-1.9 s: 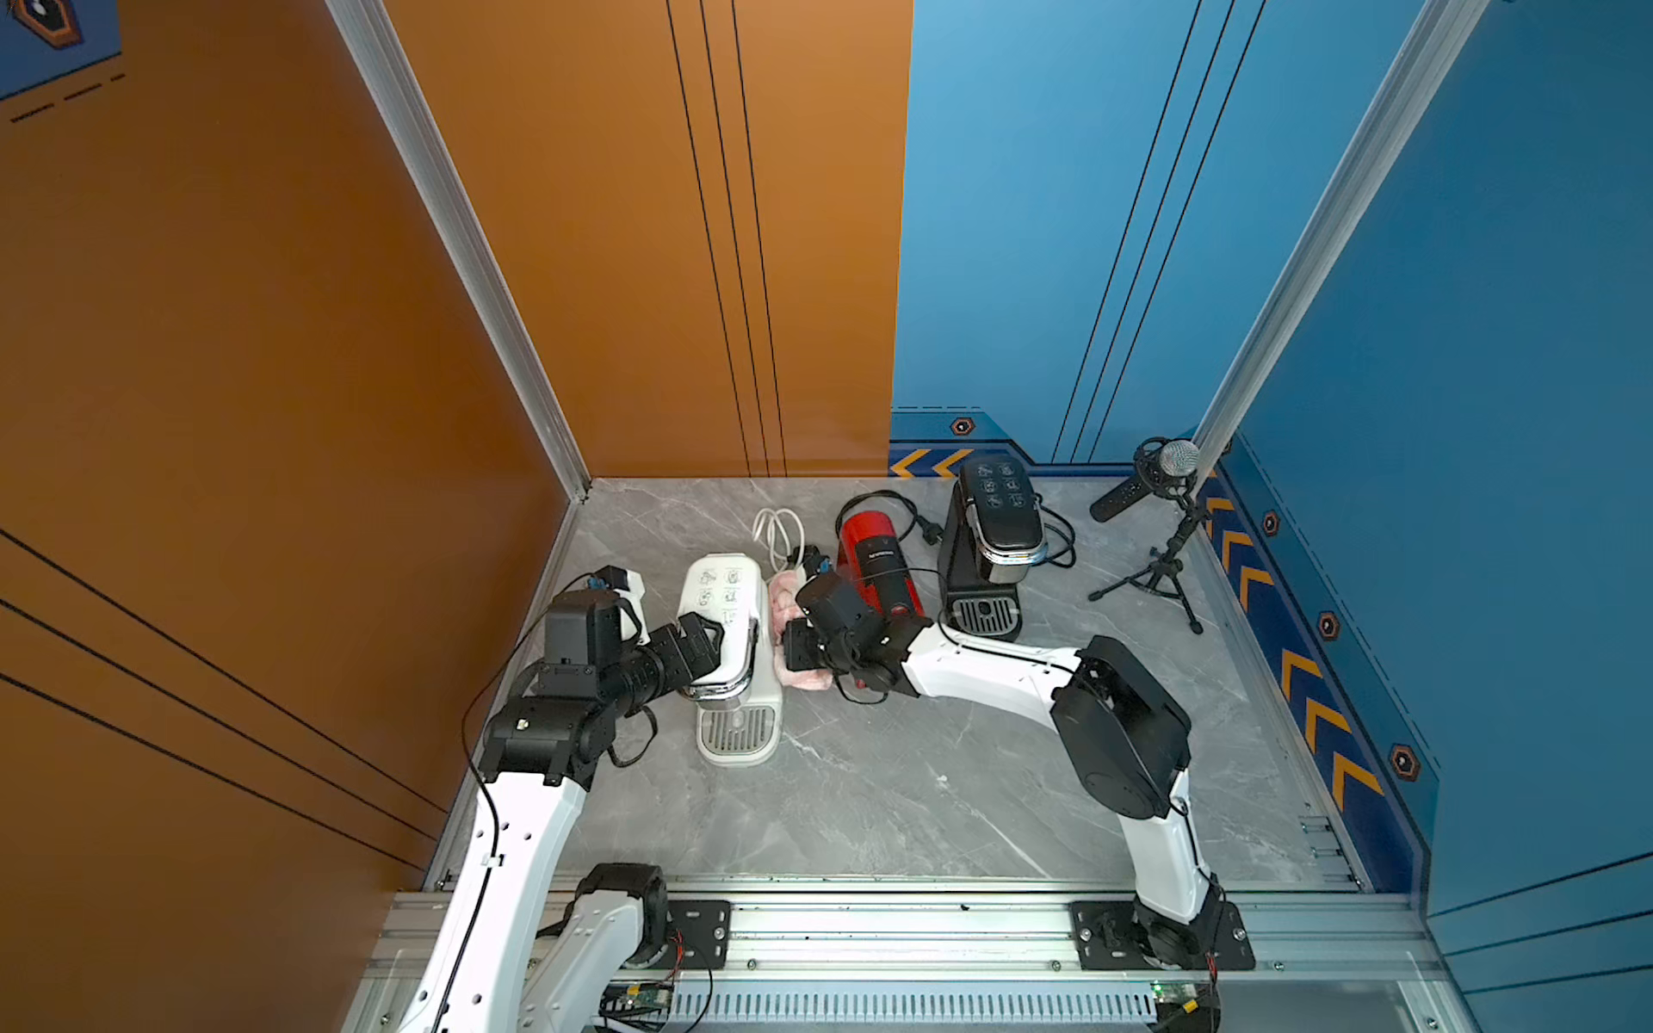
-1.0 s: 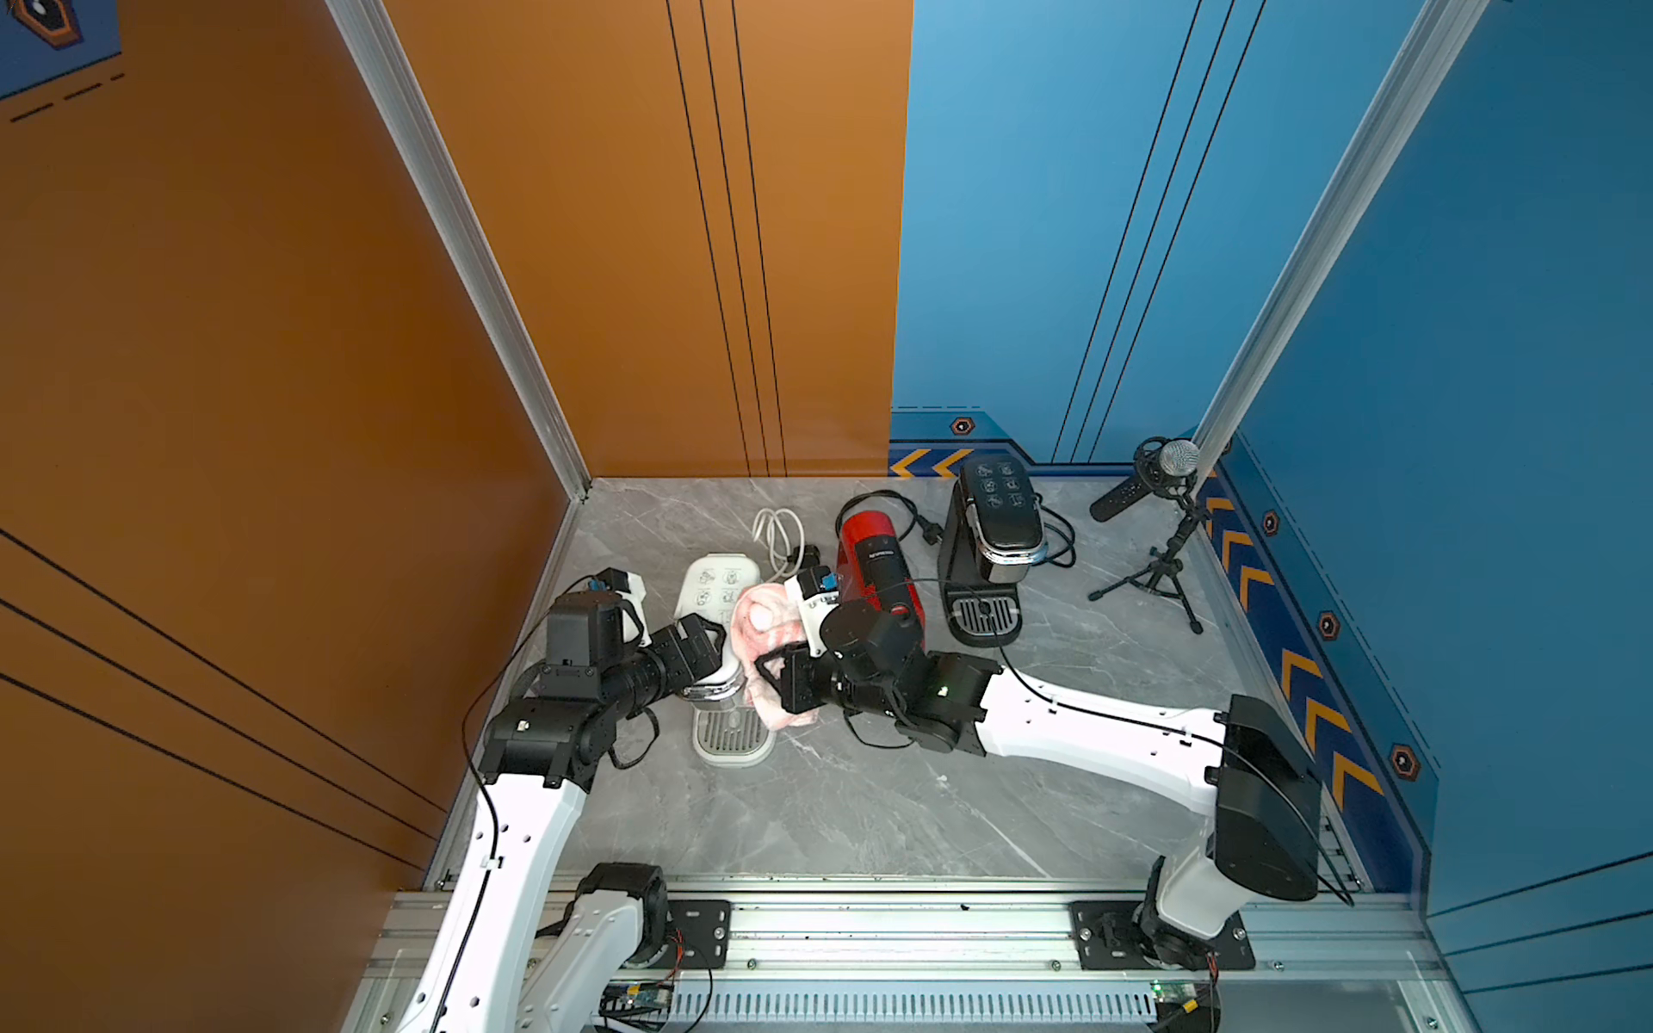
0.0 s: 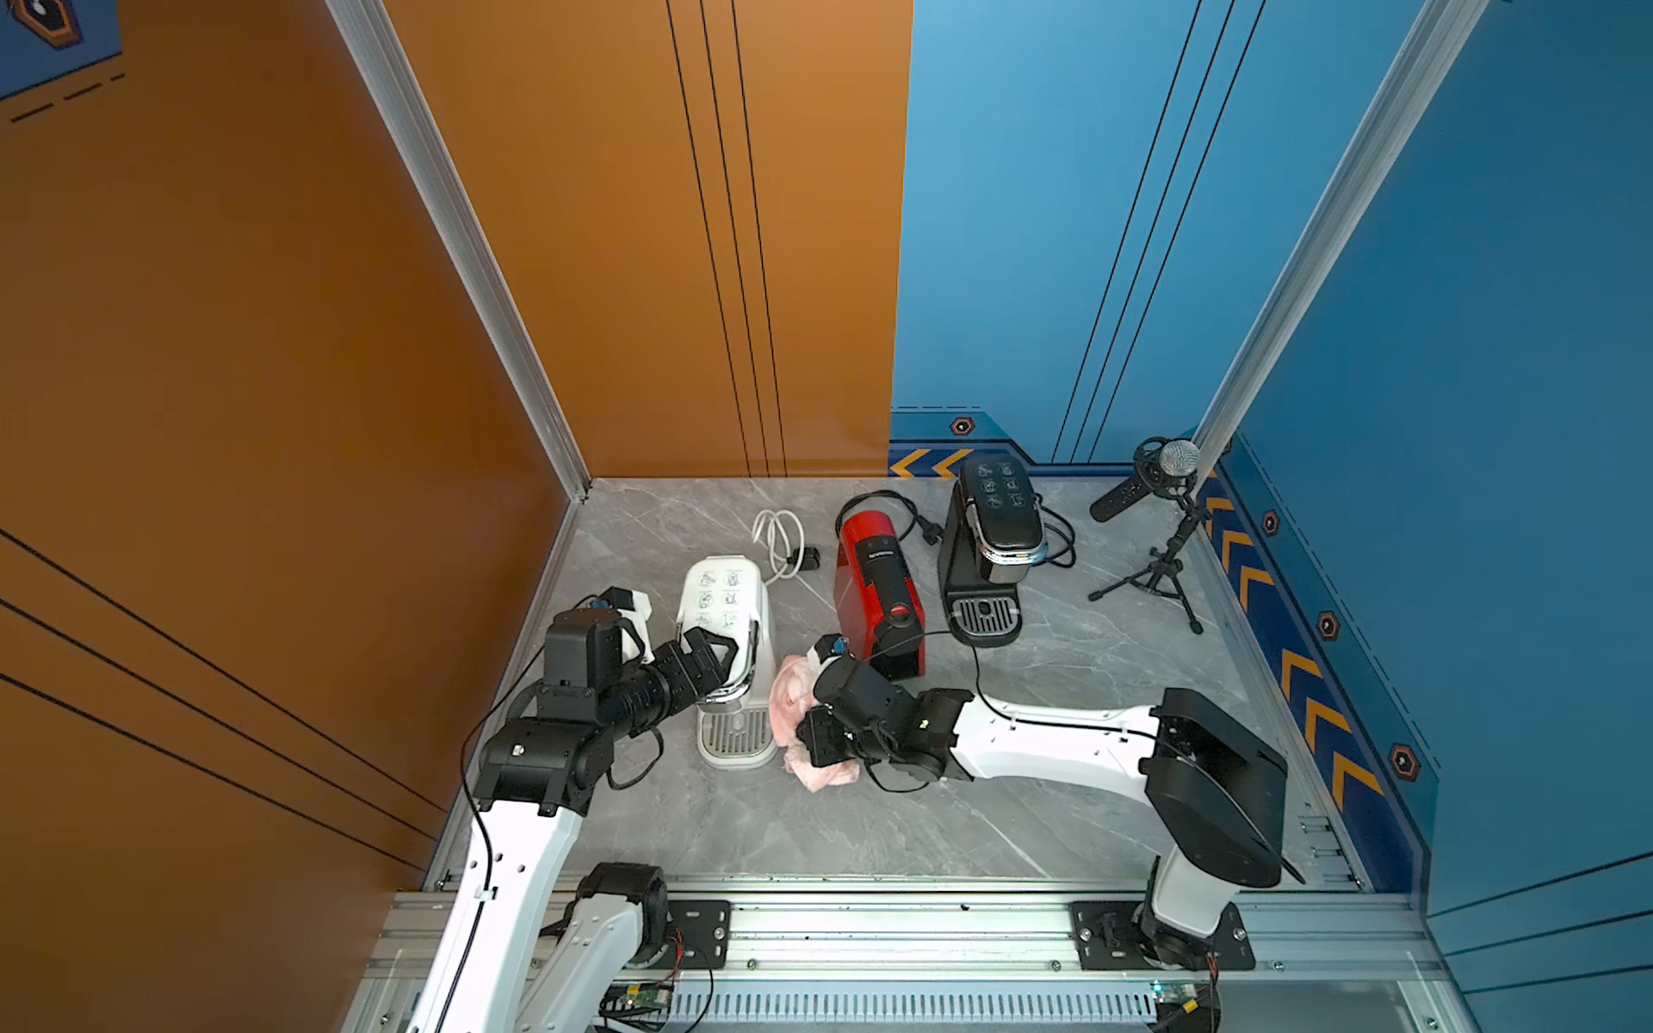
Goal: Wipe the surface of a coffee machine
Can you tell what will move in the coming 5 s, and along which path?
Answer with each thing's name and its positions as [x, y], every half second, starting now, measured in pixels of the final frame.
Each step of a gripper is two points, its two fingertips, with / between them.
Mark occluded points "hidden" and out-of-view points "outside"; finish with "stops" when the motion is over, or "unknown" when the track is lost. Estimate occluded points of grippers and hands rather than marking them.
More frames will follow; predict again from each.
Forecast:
pink cloth: [808, 723] [839, 694] [877, 681] [861, 671] [844, 660] [828, 650] [807, 642] [777, 620] [782, 617] [777, 616] [731, 591]
white coffee machine: [728, 659] [748, 661] [775, 659] stops
robot's left gripper: [686, 678]/[735, 645] [724, 691]/[773, 661] [762, 677]/[813, 653] [747, 671]/[799, 651] [799, 648]/[851, 643] [822, 634]/[835, 632] [798, 619]/[807, 618] [765, 599]/[773, 596] [778, 609]/[794, 604] [793, 612]/[796, 611] [720, 576]/[728, 572]
robot's right gripper: [800, 731]/[809, 729] [832, 705]/[841, 702] [874, 688]/[883, 685] [889, 673]/[897, 670] [835, 677]/[839, 675] [806, 679]/[808, 677] [798, 678]/[812, 671] [806, 672]/[818, 668] [797, 663]/[799, 662] [790, 662]/[792, 661] [837, 667]/[864, 653]

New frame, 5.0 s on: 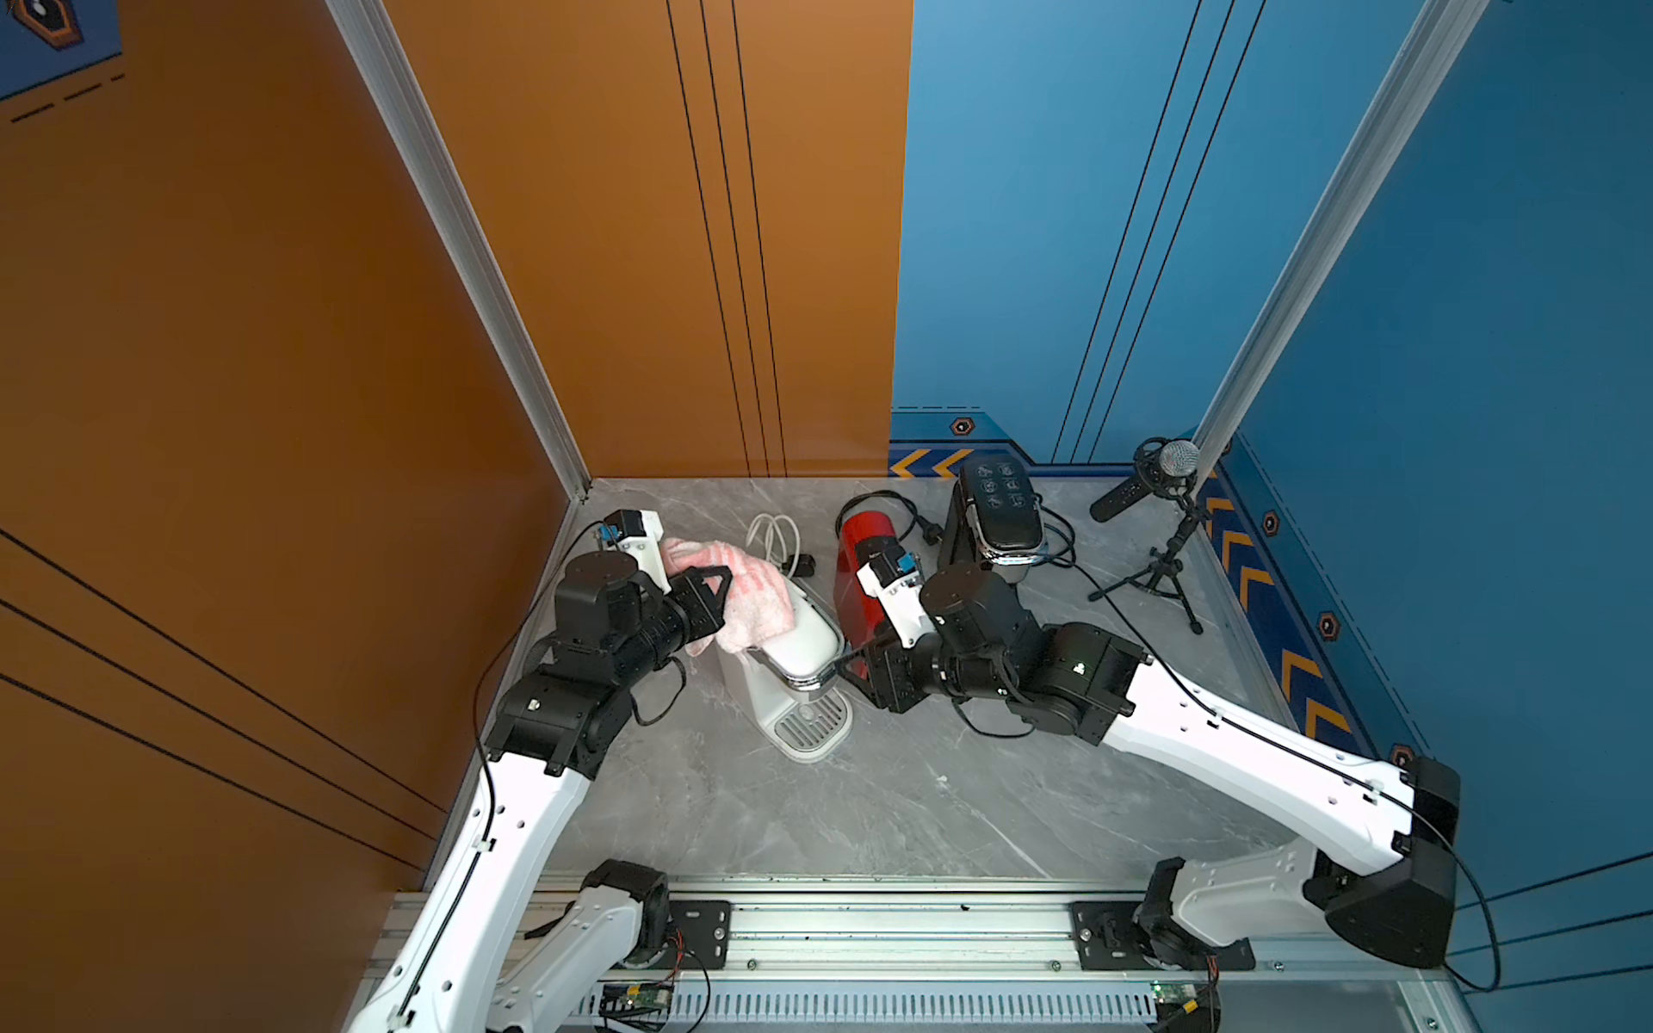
pink cloth: [731, 591] [710, 537] [700, 553] [690, 569] [675, 585] [684, 627] [687, 620] [683, 585] [680, 557] [689, 621] [696, 653]
robot's left gripper: [720, 576]/[728, 572] [694, 525]/[702, 521] [693, 551]/[700, 548] [695, 562]/[701, 558] [672, 577]/[678, 572] [695, 616]/[701, 612] [701, 649]/[707, 644] [661, 590]/[665, 584] [677, 538]/[680, 533] [697, 602]/[700, 595] [711, 645]/[715, 638]
robot's right gripper: [837, 667]/[863, 653] [803, 647]/[839, 618] [779, 639]/[817, 605] [772, 640]/[806, 611] stops

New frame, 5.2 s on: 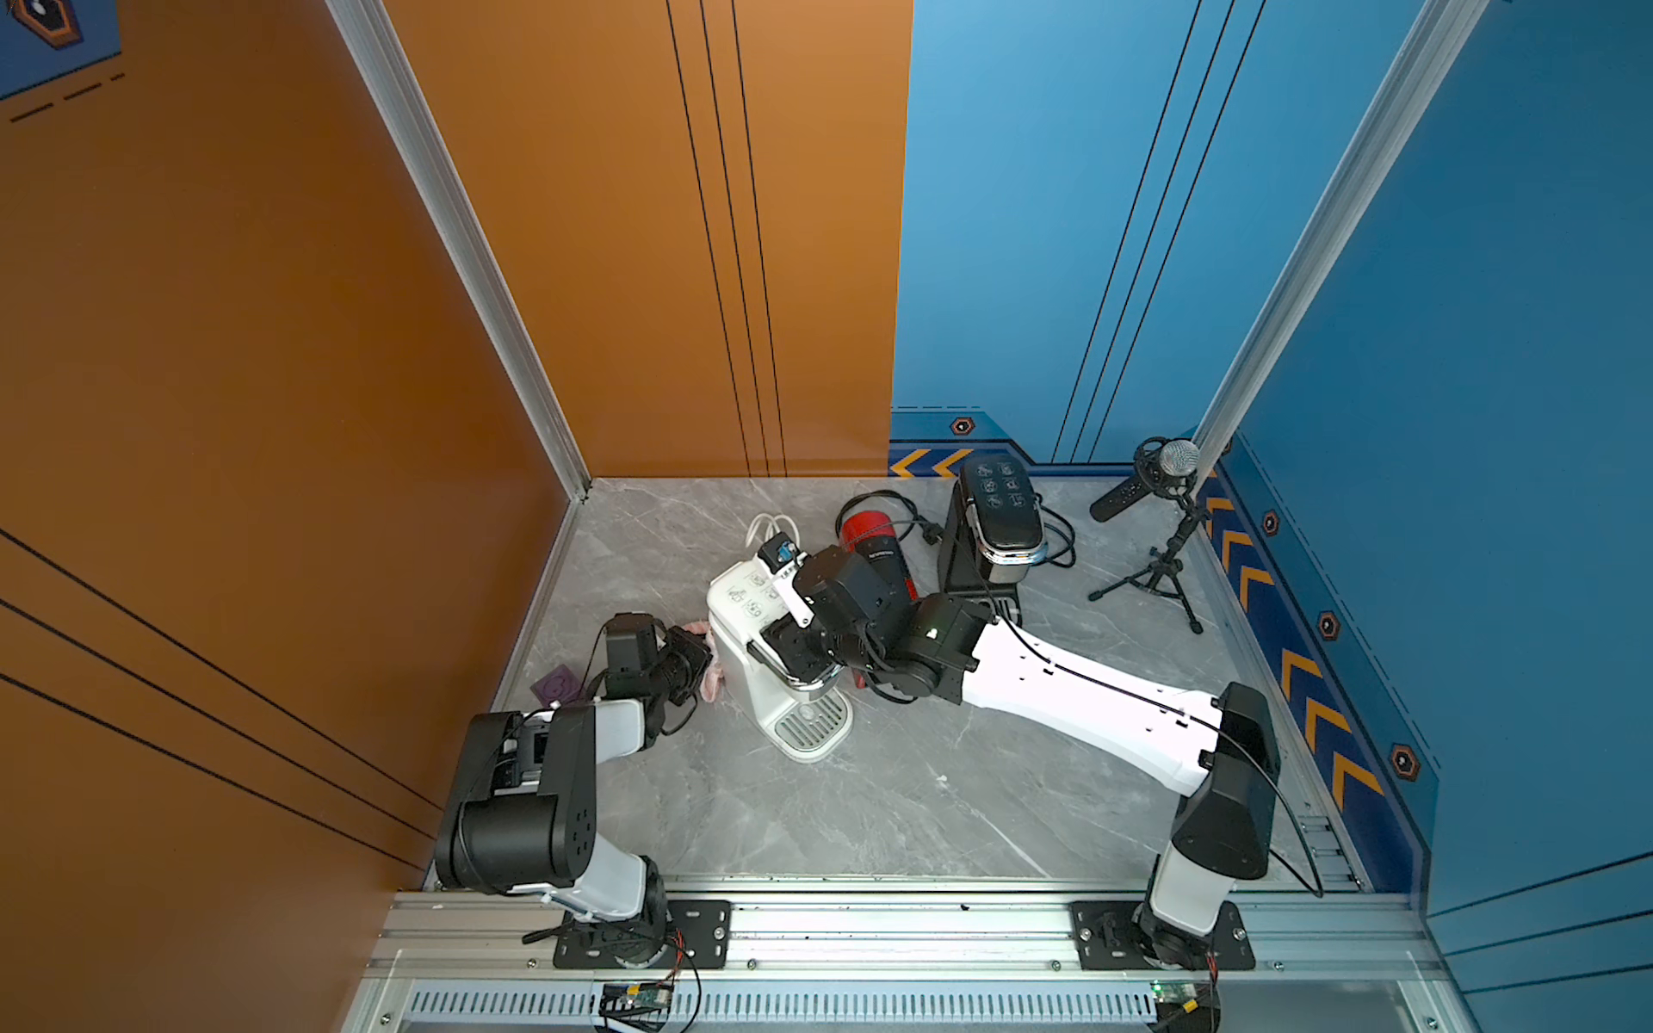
pink cloth: [697, 659] [685, 560] [691, 640] [687, 661] [693, 669] [726, 704] [731, 713] [710, 668] [734, 710] [701, 655] [696, 616]
robot's left gripper: [710, 644]/[713, 638] [681, 550]/[685, 544] [706, 631]/[711, 624] [678, 639]/[684, 633] [691, 663]/[698, 657] [712, 708]/[719, 703] [721, 708]/[728, 703] [707, 644]/[715, 640] [722, 707]/[729, 702] [702, 633]/[710, 628] [665, 636]/[672, 631]
robot's right gripper: [763, 636]/[796, 609] [767, 640]/[802, 611] [777, 643]/[812, 614] [798, 635]/[836, 605] [799, 617]/[837, 589] [791, 609]/[826, 585] [777, 625]/[812, 600] [776, 625]/[808, 602] [775, 625]/[807, 602] [776, 623]/[809, 601] [782, 639]/[819, 613]

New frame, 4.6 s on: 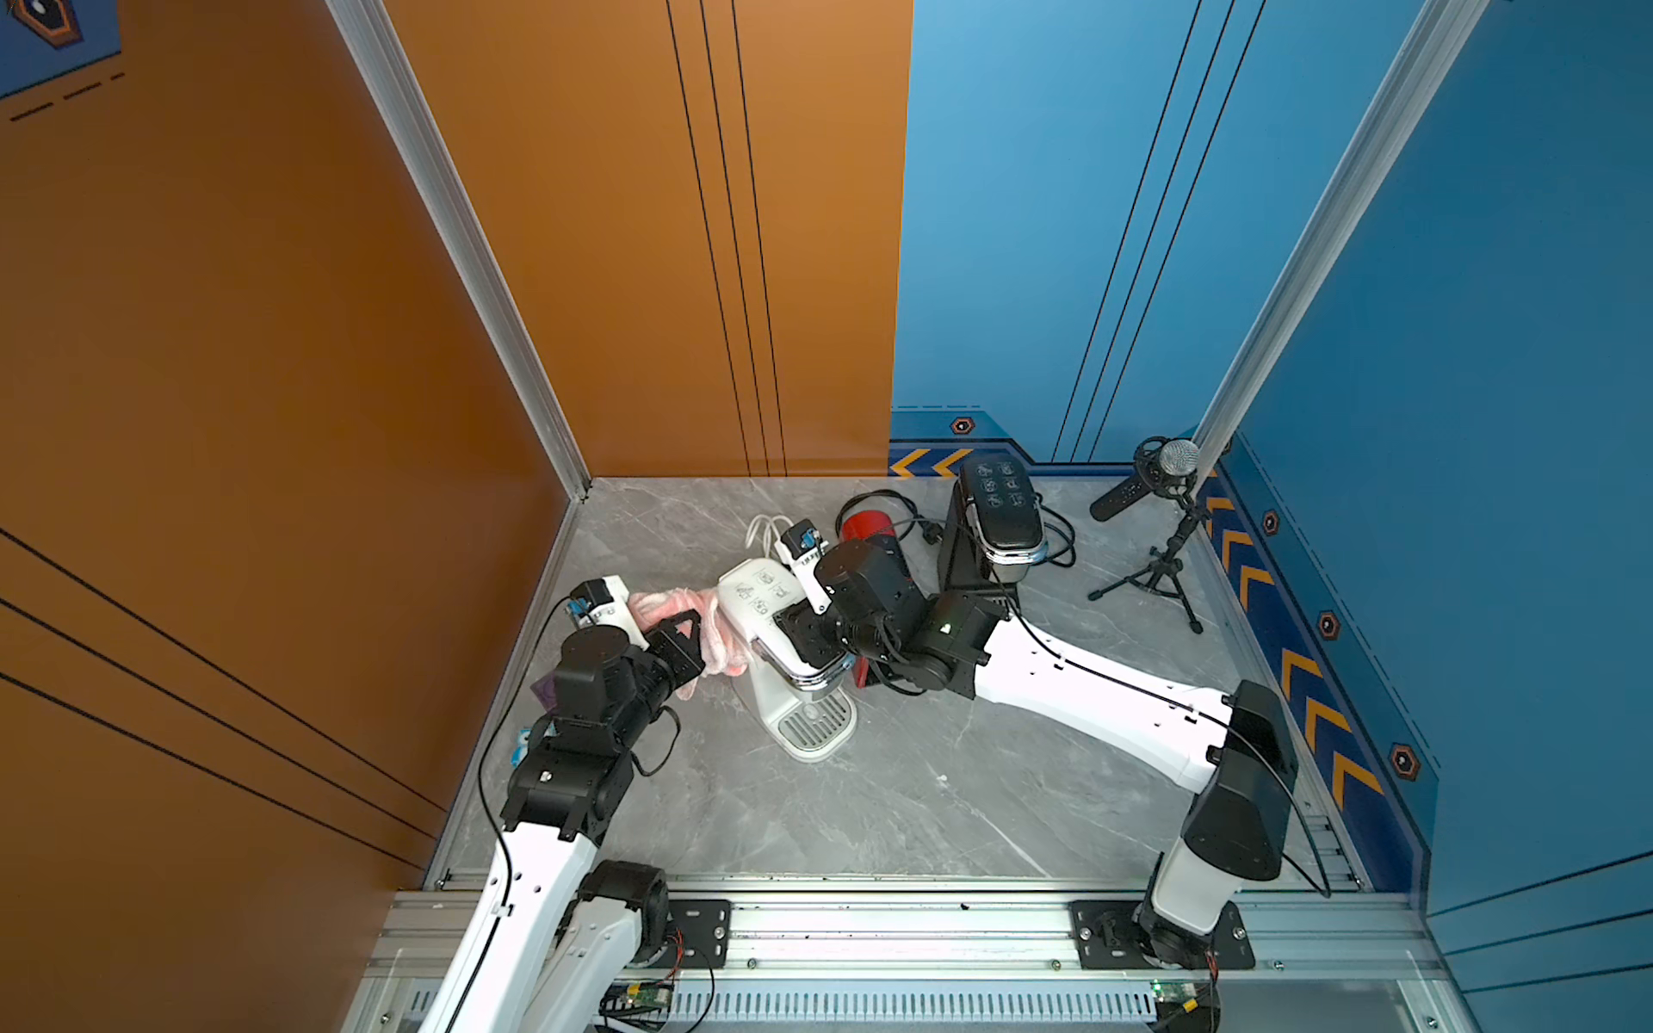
pink cloth: [687, 633] [699, 610] [712, 587] [736, 567] [749, 574] [782, 616] [843, 685] [857, 710] [848, 715] [851, 708] [838, 715]
robot's left gripper: [689, 621]/[696, 616] [671, 626]/[679, 622] [719, 572]/[725, 571] [747, 556]/[751, 555] [760, 555]/[765, 555] [758, 593]/[796, 588] [741, 605]/[802, 605] [712, 603]/[778, 605] stops
robot's right gripper: [776, 624]/[809, 601] [781, 650]/[819, 623] [771, 618]/[796, 614] [765, 594]/[778, 597] [755, 589]/[757, 591] [801, 633]/[806, 633] [890, 728]/[897, 725] [865, 736]/[872, 733] [826, 750]/[833, 746] [863, 721]/[870, 719] [851, 730]/[857, 727]

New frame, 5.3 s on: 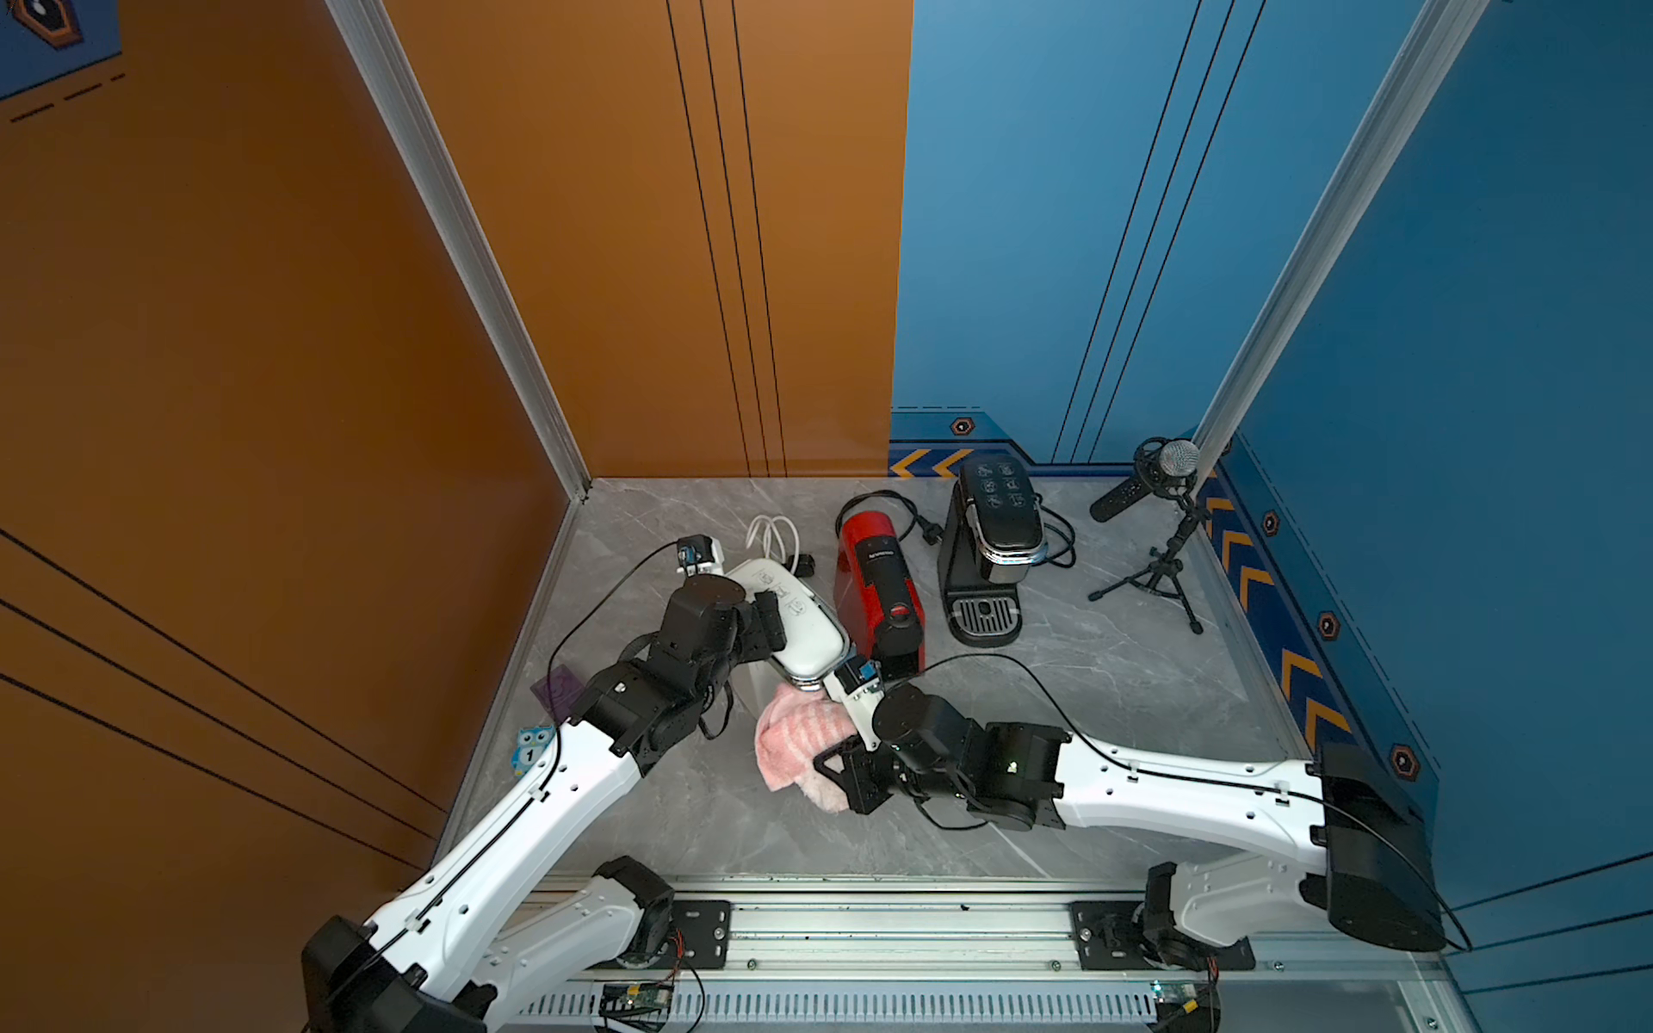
pink cloth: [803, 744] [839, 715] [828, 715] [805, 715] [790, 717] [808, 712] [828, 705] [812, 710] [796, 715] stops
robot's right gripper: [817, 762]/[823, 758] [865, 725]/[872, 723] [841, 723]/[848, 721] [813, 716]/[819, 714] [794, 716]/[797, 715] [815, 708]/[818, 708] [832, 700]/[835, 700] [784, 730]/[786, 729] [807, 707]/[810, 707] [786, 705]/[790, 704] [770, 707]/[774, 707]

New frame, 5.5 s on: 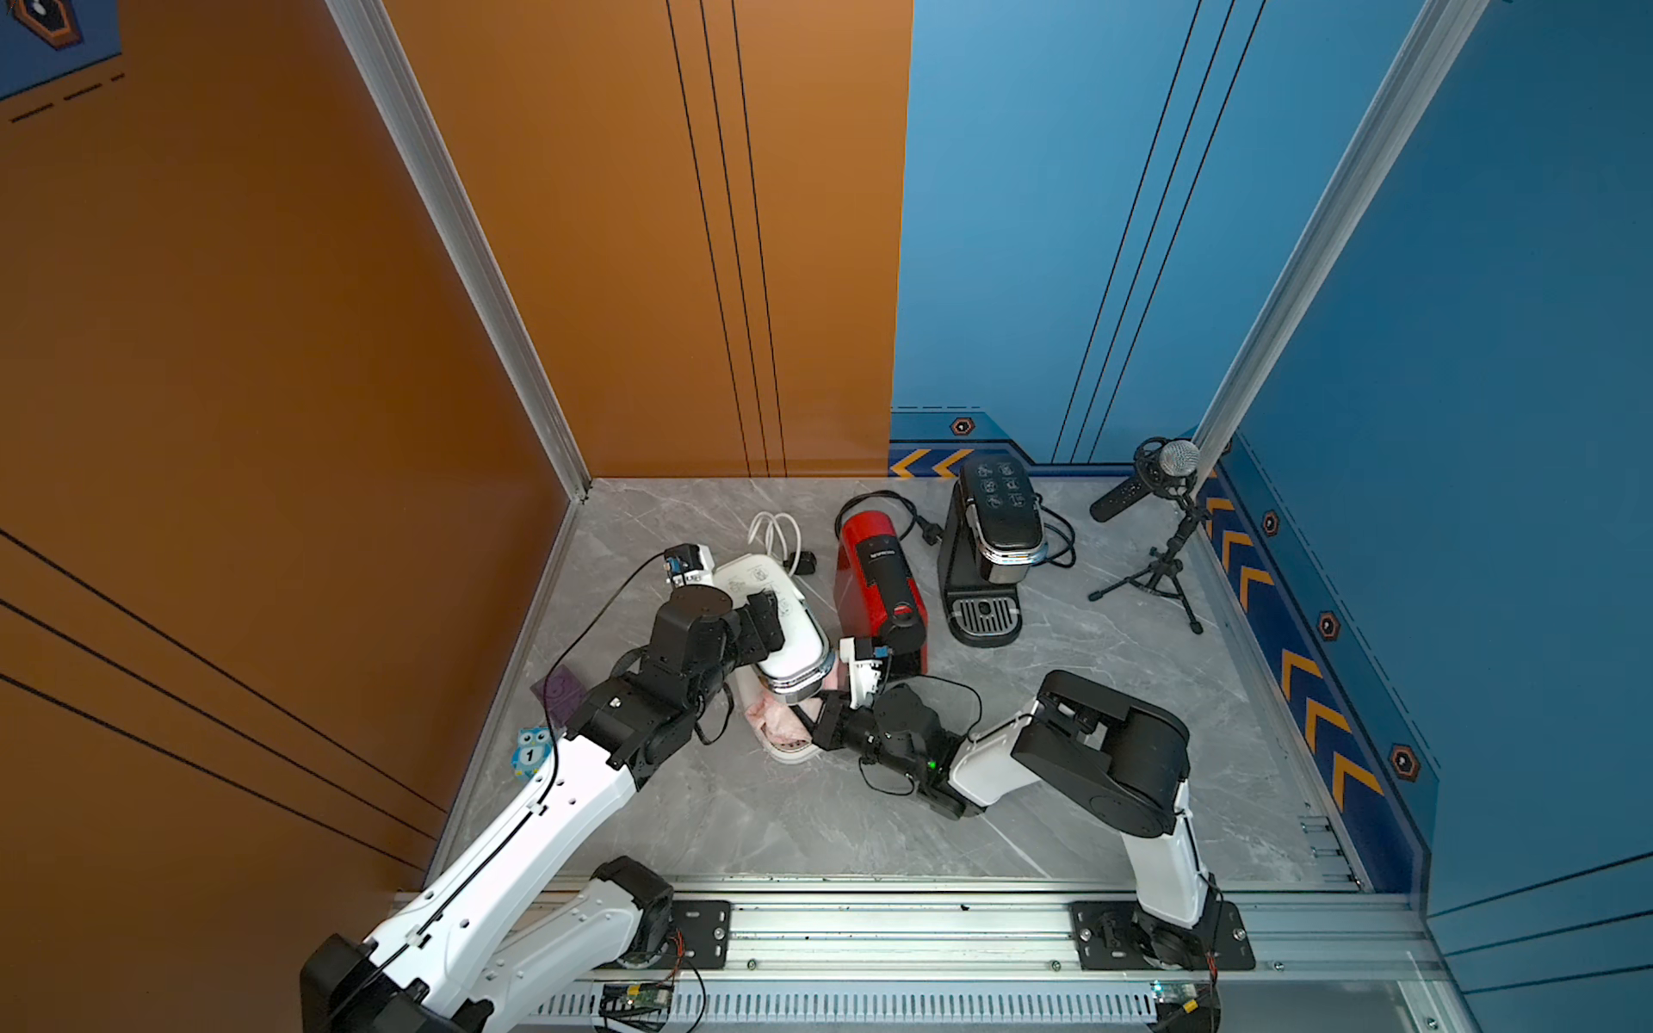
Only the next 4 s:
pink cloth: [788, 708] [783, 708] [777, 709] [769, 711] [747, 714] [763, 709] [776, 710] [775, 721] [773, 731]
robot's right gripper: [789, 694]/[794, 694] [765, 703]/[769, 703] [761, 701]/[765, 701] [775, 688]/[779, 689] [746, 697]/[750, 698] [777, 687]/[780, 688] [756, 715]/[760, 716] [779, 718]/[783, 720] [790, 721]/[796, 722]

